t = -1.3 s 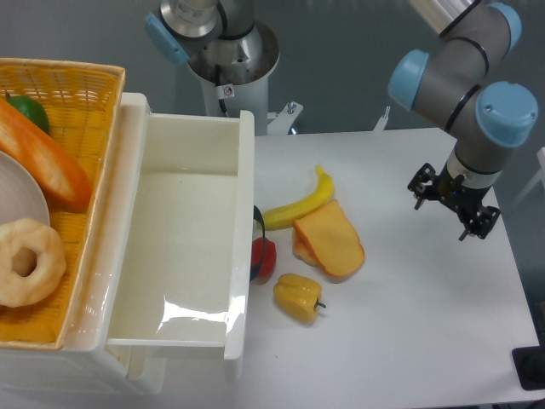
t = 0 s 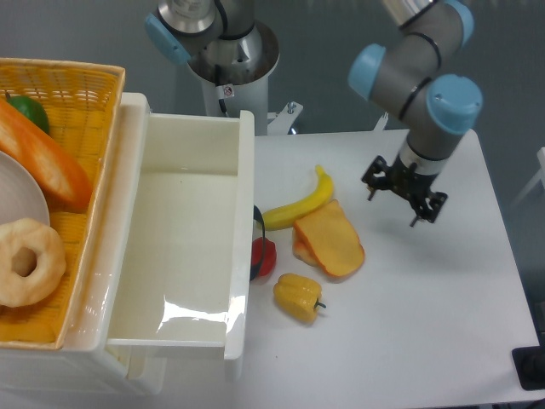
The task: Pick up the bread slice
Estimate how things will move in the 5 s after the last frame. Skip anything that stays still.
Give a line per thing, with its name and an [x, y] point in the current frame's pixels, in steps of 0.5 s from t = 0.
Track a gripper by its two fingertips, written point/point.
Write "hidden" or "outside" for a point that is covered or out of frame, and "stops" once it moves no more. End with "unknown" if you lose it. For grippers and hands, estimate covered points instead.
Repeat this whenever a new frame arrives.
bread slice: [330, 239] [330, 239] [330, 239] [330, 239] [330, 239] [330, 239] [330, 239] [330, 239] [330, 239] [332, 241] [339, 245]
gripper: [412, 220]/[374, 196] [368, 220]/[331, 196] [336, 231]/[300, 207] [326, 232]/[294, 209] [324, 233]/[296, 213] [315, 227]/[307, 222] [342, 236]/[309, 215] [348, 238]/[312, 214] [339, 232]/[303, 208] [334, 230]/[308, 212] [325, 222]/[325, 222]

